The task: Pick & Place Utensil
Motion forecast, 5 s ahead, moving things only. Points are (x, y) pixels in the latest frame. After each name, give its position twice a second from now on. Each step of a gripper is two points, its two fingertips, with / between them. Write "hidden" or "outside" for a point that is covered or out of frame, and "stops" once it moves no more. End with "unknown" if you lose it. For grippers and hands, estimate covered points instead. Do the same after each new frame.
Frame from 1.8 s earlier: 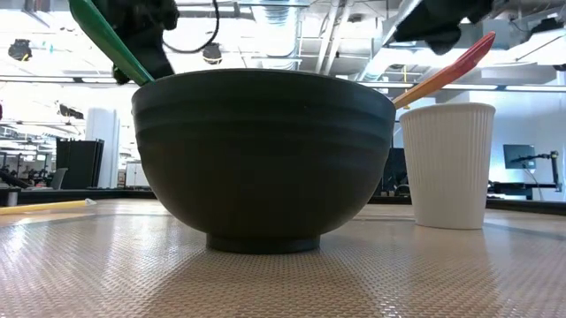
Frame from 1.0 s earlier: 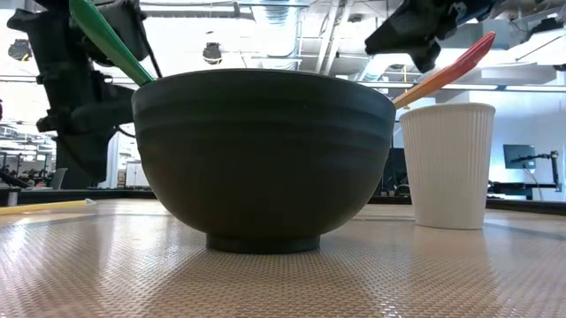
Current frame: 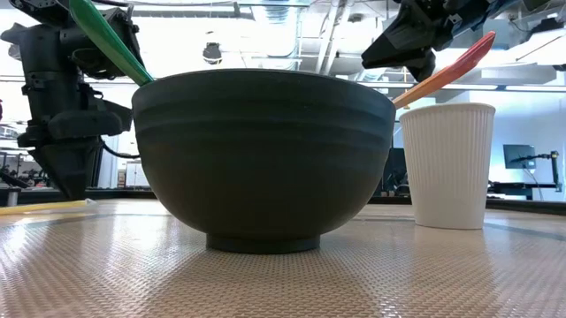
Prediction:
yellow toothbrush: (42, 208) (42, 208) (99, 137) (155, 66) (196, 41) (227, 48) (227, 49) (228, 48) (269, 38) (338, 22) (409, 52)
robot's left gripper: (76, 198)/(81, 199) (82, 206)/(87, 206) (134, 175)/(135, 174) outside outside outside outside outside outside outside outside
robot's right gripper: (362, 58)/(362, 63) (362, 58)/(362, 63) (360, 61)/(361, 66) (333, 53)/(334, 59) (263, 21)/(263, 29) (225, 7)/(226, 20) (226, 11)/(227, 19) (228, 19)/(228, 19) (244, 16)/(244, 16) outside (398, 24)/(398, 24)

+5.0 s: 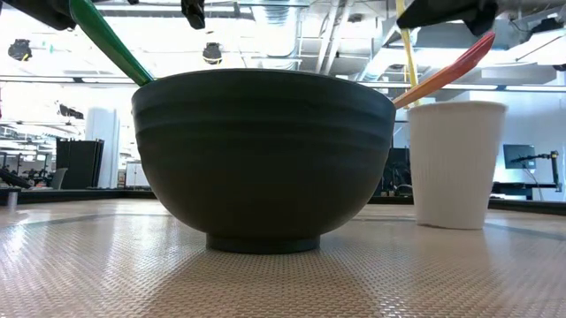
yellow toothbrush: (409, 52) (404, 64) hidden hidden (552, 15) (561, 9) (552, 19) (564, 57) hidden hidden hidden
white ribbed paper cup: (455, 163) (513, 170) (532, 176) (532, 179) (533, 179) (540, 178) stops
robot's right gripper: (398, 24)/(398, 24) (398, 16)/(398, 16) outside outside outside outside outside outside outside outside outside

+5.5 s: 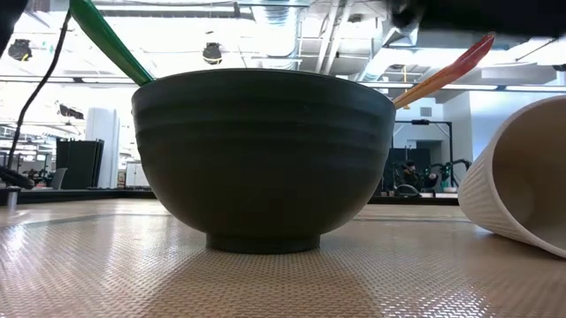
yellow toothbrush: hidden hidden (356, 7) (349, 11) (334, 15) (296, 20) (254, 23) (226, 25) stops
white ribbed paper cup: (540, 178) (540, 178) (540, 178) (540, 178) (540, 178) (540, 178) (540, 178) (540, 178) (539, 178) (526, 179) (501, 181)
robot's right gripper: outside outside outside outside outside outside outside outside outside outside/(551, 123) (502, 135)/(499, 135)

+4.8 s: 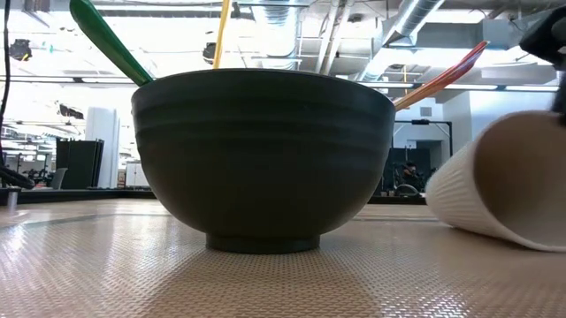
white ribbed paper cup: (511, 181) (485, 181) (486, 180) (486, 180) (486, 180) (443, 180) (433, 180) (429, 156) (457, 100) (447, 110) (420, 144)
robot's right gripper: (544, 145)/(537, 145) (514, 134)/(513, 134) outside/(556, 131) outside/(557, 91) (534, 120)/(512, 121) (476, 137)/(465, 134) (430, 152)/(426, 147) (415, 154)/(414, 150) (452, 77)/(451, 77) (431, 104)/(430, 104) (404, 130)/(403, 130)

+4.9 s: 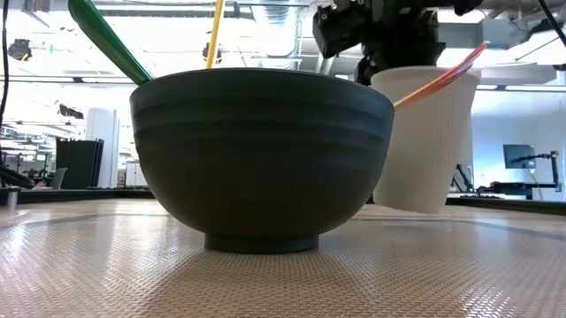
yellow toothbrush: (216, 26) (216, 26) (271, 28) (327, 30) (383, 32) (369, 46) (356, 61) (345, 72) stops
white ribbed paper cup: (420, 140) (418, 161) stops
robot's left gripper: outside outside outside outside outside outside outside (357, 10)/outside outside outside (141, 3)/outside
robot's right gripper: (405, 127)/(405, 127) (407, 130)/(402, 132) (404, 70)/(399, 74) outside (435, 50)/(431, 54) (418, 39)/(416, 42) (417, 36)/(414, 39) (416, 34)/(414, 37) outside/(407, 5) outside outside

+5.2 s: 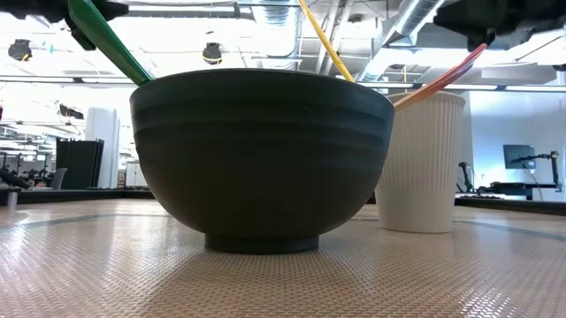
robot's left gripper: (129, 7)/outside (137, 37)/(128, 27) (149, 55)/(144, 48) (154, 64)/(152, 58) stops
robot's right gripper: (435, 11)/(431, 16) (464, 21)/(458, 27) (469, 27)/(462, 32) (469, 31)/(462, 35) (462, 39)/(456, 43) (456, 62)/(450, 66) stops

